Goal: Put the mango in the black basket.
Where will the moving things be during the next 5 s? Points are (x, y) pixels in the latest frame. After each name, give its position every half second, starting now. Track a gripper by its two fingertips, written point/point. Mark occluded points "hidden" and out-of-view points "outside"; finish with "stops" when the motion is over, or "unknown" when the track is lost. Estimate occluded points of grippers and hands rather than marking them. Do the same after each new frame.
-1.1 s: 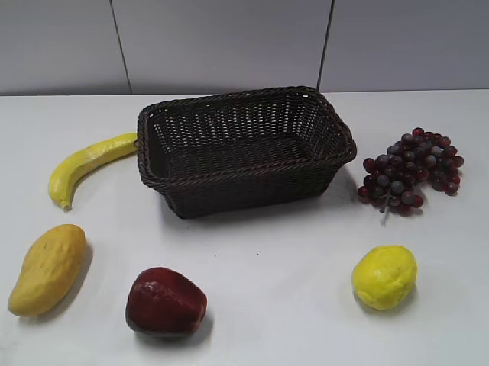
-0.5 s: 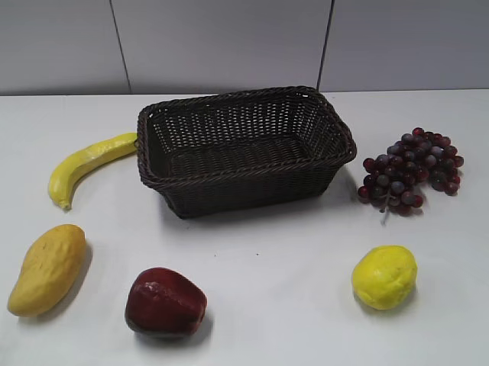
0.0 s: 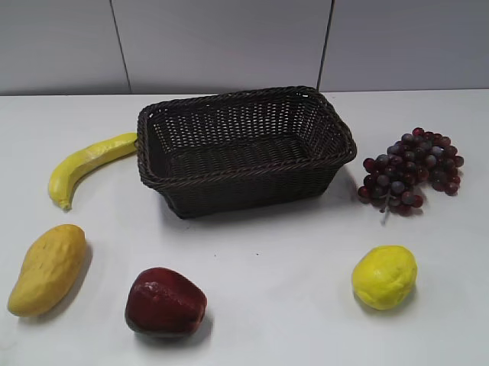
orange-yellow mango: (47, 270) (47, 270) (47, 270) (47, 270) (46, 271) (41, 270) (99, 227) (158, 183) (206, 151) (215, 155) (220, 157)
robot's left gripper: outside outside outside/(25, 226) (20, 234)/(68, 243) (30, 254)/(74, 261) (28, 255)/(65, 262) (72, 107)/(109, 115) (182, 91)/(215, 99) (196, 126)/(229, 133) (181, 96)/(218, 107) (67, 94)/(109, 114)

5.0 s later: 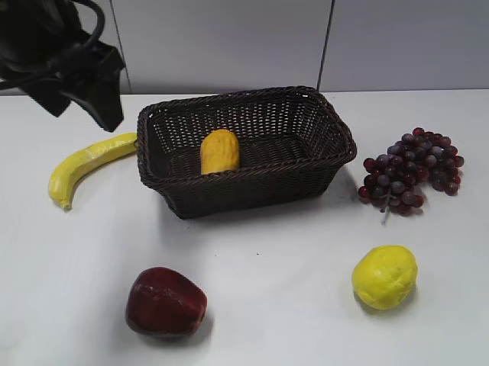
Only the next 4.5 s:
robot's left gripper: (78, 96)/(118, 115) outside/(19, 188) outside outside stops

